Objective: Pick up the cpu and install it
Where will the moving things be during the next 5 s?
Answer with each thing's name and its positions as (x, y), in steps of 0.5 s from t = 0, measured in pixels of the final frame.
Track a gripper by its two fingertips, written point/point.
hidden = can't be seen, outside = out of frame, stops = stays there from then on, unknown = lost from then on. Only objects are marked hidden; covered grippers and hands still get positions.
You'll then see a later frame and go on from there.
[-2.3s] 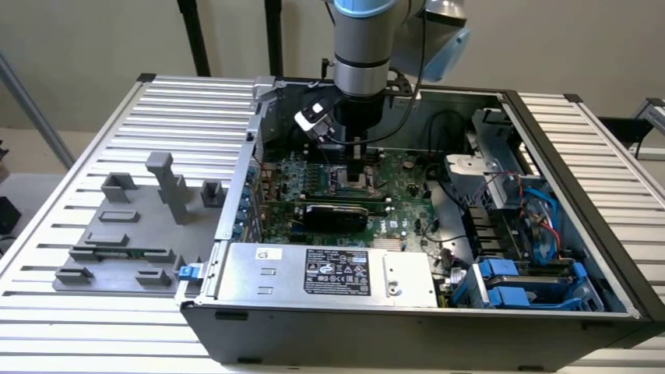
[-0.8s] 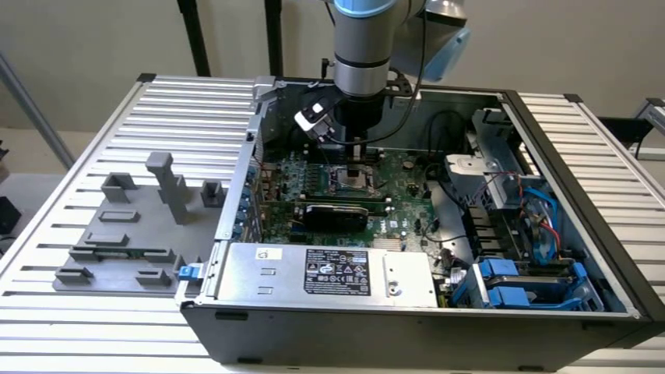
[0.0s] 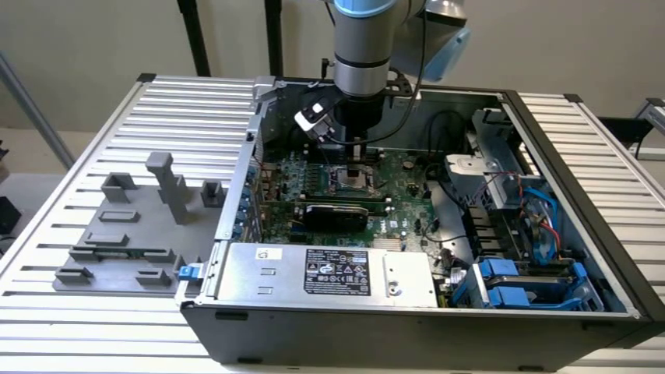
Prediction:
gripper: (353, 176)/(353, 175) (357, 172)/(357, 172) (367, 165)/(367, 165) (381, 160)/(381, 160) (395, 159)/(395, 158) (408, 159)/(408, 158) (418, 161)/(418, 160) (416, 165)/(416, 165) (412, 168)/(412, 168) (407, 168)/(407, 168) (400, 168)/(400, 167)

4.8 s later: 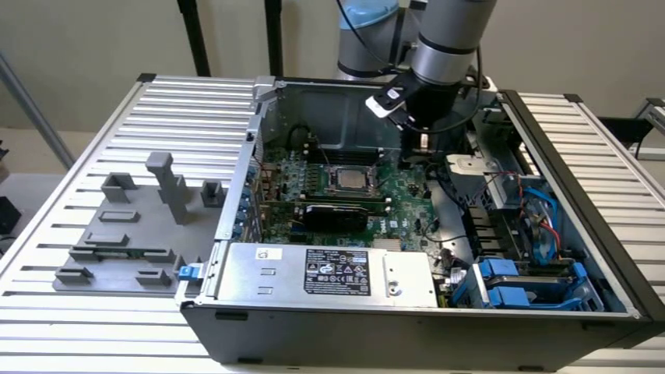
metal socket locking lever: (386, 183) (383, 181) (380, 179) (377, 178) (374, 178) (371, 177) (366, 177) (362, 178) (357, 181) (354, 184) (352, 187)
gripper: (403, 168)/(403, 168) (396, 167)/(396, 167) (389, 166)/(389, 166) (382, 166)/(382, 165) (375, 165)/(375, 165) (368, 165)/(368, 164) (360, 165)/(360, 164) (349, 165)/(349, 165) (339, 168)/(339, 168) (334, 172)/(334, 171) (334, 175)/(334, 175)

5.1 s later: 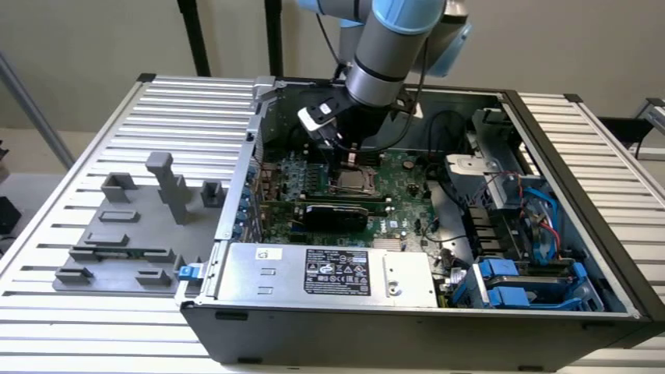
gripper: (334, 176)/(334, 176) (333, 179)/(333, 179) (333, 178)/(333, 178) (330, 175)/(330, 175) (324, 174)/(324, 173) (324, 173)/(324, 173) (324, 173)/(324, 172) (324, 172)/(324, 172) (324, 172)/(324, 172) (321, 172)/(321, 172) (313, 171)/(313, 171)

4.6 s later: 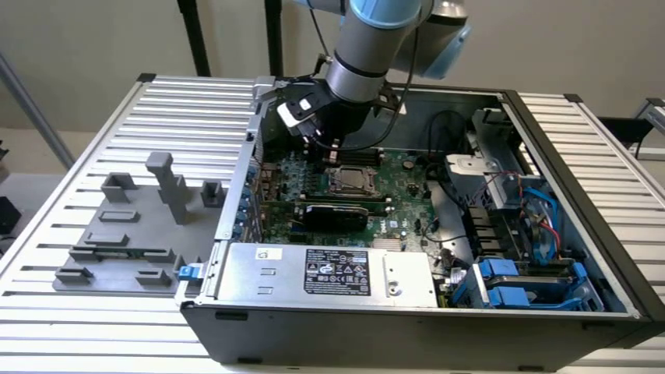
gripper: (319, 172)/(319, 172) (312, 170)/(312, 170) (310, 163)/(310, 163) (309, 157)/(309, 157) (309, 155)/(309, 155) (309, 156)/(309, 155) (310, 154)/(310, 154) (309, 152)/(309, 152) (308, 148)/(308, 147) (306, 143)/(307, 143) (306, 140)/(306, 140)

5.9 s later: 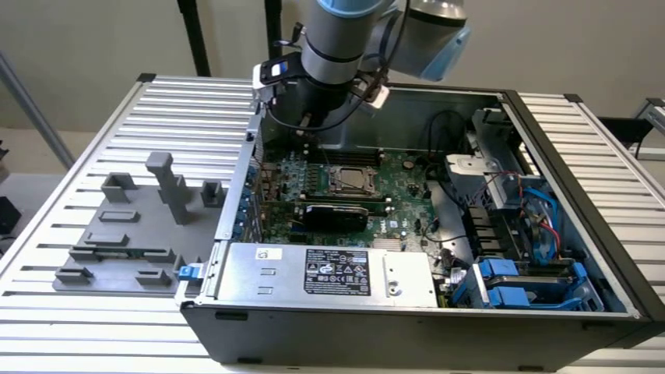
metal socket locking lever: (324, 153) (326, 152) (327, 152) (329, 151) (335, 151) (340, 153) (343, 155) stops
gripper: (310, 138)/(310, 138) (311, 138)/(312, 138) (315, 137)/(315, 137) (319, 137)/(319, 137) (326, 138)/(326, 138) (332, 139)/(332, 139) (333, 142)/(333, 142) (333, 147)/(333, 147) (333, 151)/(333, 151) stops

